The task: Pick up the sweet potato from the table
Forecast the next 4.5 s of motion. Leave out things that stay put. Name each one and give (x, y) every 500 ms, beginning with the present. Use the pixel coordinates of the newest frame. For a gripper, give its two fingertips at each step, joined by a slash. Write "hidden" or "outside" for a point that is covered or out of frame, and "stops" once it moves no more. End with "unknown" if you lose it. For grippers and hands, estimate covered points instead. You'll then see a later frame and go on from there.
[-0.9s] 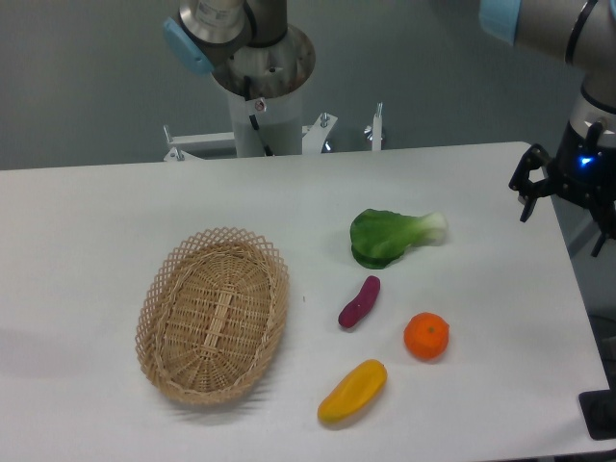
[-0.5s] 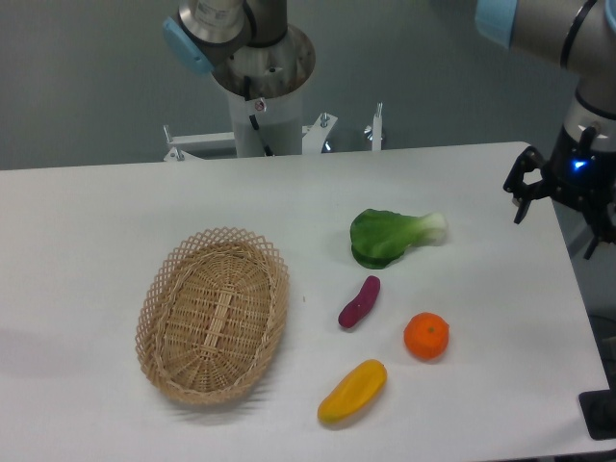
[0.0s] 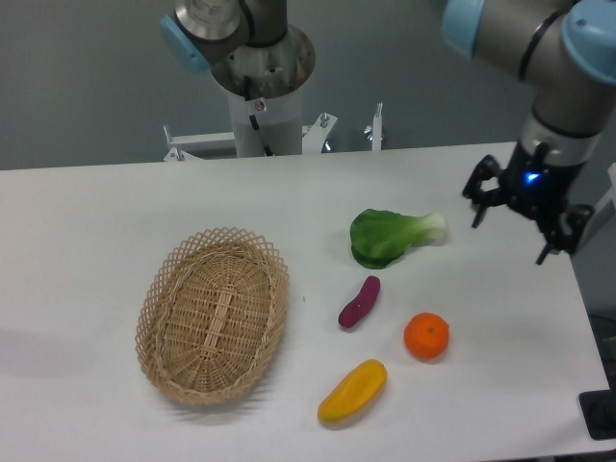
purple sweet potato: (360, 302) (360, 302) (360, 302) (360, 302) (360, 302) (360, 302) (356, 302) (381, 314) (449, 311) (501, 272)
gripper: (540, 254)/(481, 221) (451, 292)/(395, 264) (388, 302)/(340, 277) (377, 307)/(335, 280) (372, 315)/(331, 289) (371, 318)/(331, 293) (362, 313)/(350, 305) (382, 322)/(372, 317) (455, 322)/(442, 316) (513, 280)/(498, 272)

